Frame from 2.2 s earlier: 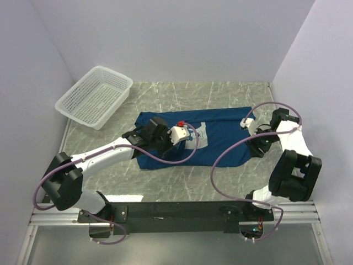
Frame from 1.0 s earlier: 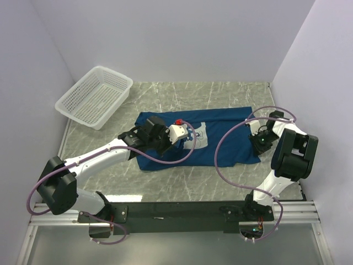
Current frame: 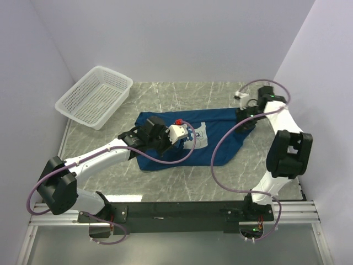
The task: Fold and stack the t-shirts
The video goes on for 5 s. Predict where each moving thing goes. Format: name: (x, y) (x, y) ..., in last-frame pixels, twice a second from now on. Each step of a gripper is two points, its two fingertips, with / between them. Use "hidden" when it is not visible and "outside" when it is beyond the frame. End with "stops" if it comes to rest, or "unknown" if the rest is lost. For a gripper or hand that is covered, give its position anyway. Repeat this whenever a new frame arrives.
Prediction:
robot's right gripper: (235, 131)/(237, 130) (233, 131)/(237, 130) (236, 138)/(240, 133) (241, 142)/(237, 129) (235, 142)/(233, 135) (236, 138)/(233, 130) (236, 141)/(234, 134) (233, 143)/(231, 139) (234, 142)/(232, 136) (235, 140)/(234, 137) (238, 134)/(238, 134)

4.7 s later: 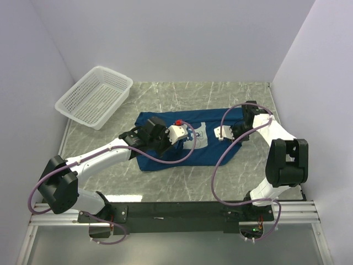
blue printed t-shirt: (192, 138) (192, 138) (196, 134) (197, 132) (197, 135) stops
robot's left gripper: (170, 148)/(170, 148) (170, 145)/(170, 145) (158, 138)/(158, 138) (147, 136)/(147, 136) (153, 141)/(153, 141) stops
robot's right gripper: (234, 140)/(234, 140) (243, 131)/(243, 131) (254, 132)/(254, 132) (261, 132)/(261, 132) (252, 145)/(252, 145) (233, 135)/(235, 135) (233, 142)/(234, 135) (231, 144)/(227, 137) (229, 146)/(226, 140) (228, 143)/(228, 143) (229, 141)/(229, 141)

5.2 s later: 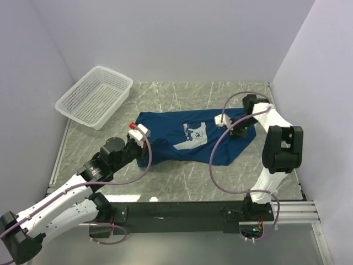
robot's left gripper: (154, 143)/(154, 143) (152, 148)/(152, 148) (147, 149)/(147, 149) (141, 148)/(141, 148) (149, 147)/(149, 147) (158, 147)/(158, 147) (156, 138)/(156, 138) (153, 132)/(153, 132) (151, 125)/(151, 125) (150, 119)/(150, 119) (152, 114)/(152, 114)
robot's right gripper: (231, 138)/(231, 138) (258, 143)/(258, 143) (256, 144)/(256, 144) (259, 143)/(259, 143) (260, 143)/(260, 143) (264, 144)/(264, 144) (263, 142)/(263, 142) (256, 136)/(256, 136) (257, 135)/(257, 135) stops

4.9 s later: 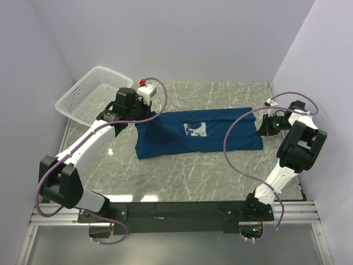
robot's left gripper: (152, 115)/(152, 115) (153, 111)/(153, 111) (154, 108)/(154, 108) (155, 109)/(155, 109) (157, 105)/(157, 105) (160, 103)/(160, 103) (162, 99)/(162, 99) (163, 100)/(163, 100) (165, 97)/(165, 97) (165, 98)/(165, 98) (165, 100)/(165, 100)
robot's right gripper: (257, 134)/(257, 134) (256, 131)/(256, 131) (256, 132)/(256, 132) (256, 132)/(256, 132) (256, 132)/(256, 132) (256, 132)/(256, 132) (257, 132)/(257, 132) (257, 132)/(257, 132) (257, 132)/(257, 132) (257, 132)/(257, 132) (251, 125)/(263, 122)

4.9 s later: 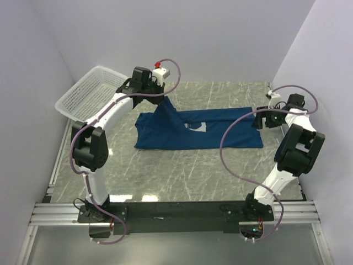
robot's left gripper: (165, 100)/(165, 100) (164, 103)/(164, 103) (160, 105)/(160, 105) (147, 102)/(158, 106) (119, 103)/(136, 103) (125, 136)/(139, 134) (124, 140)/(137, 137) stops
robot's right gripper: (252, 126)/(264, 124) (235, 119)/(246, 112) (226, 124)/(237, 116) (199, 122)/(208, 112) (174, 115)/(182, 114) (171, 116)/(179, 116) (172, 119)/(180, 119) (175, 121)/(177, 121) (178, 119)/(178, 119) (182, 118)/(182, 118) (185, 119)/(185, 119)

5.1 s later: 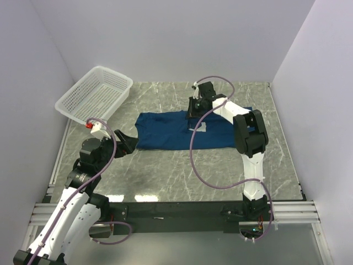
blue printed t-shirt: (197, 130) (197, 130) (197, 130) (197, 130) (197, 130) (197, 130) (197, 130) (197, 130) (201, 139) (201, 145) (201, 145)
robot's left gripper: (125, 142)/(138, 139) (128, 142)/(140, 139) (134, 159)/(143, 149) (140, 150)/(146, 142) (138, 149)/(142, 143) (135, 147)/(137, 145) (136, 145)/(138, 143) (136, 145)/(138, 143) (137, 144)/(138, 143) (135, 145)/(141, 140) (116, 132)/(129, 124)
robot's right gripper: (186, 118)/(186, 118) (188, 116)/(193, 117) (203, 145)/(204, 134) (211, 158)/(211, 147) (216, 156)/(216, 146) (222, 157)/(221, 147) (226, 156)/(224, 147) (227, 149)/(226, 145) (231, 158)/(231, 158) (225, 157)/(225, 148) (205, 124)/(210, 121)

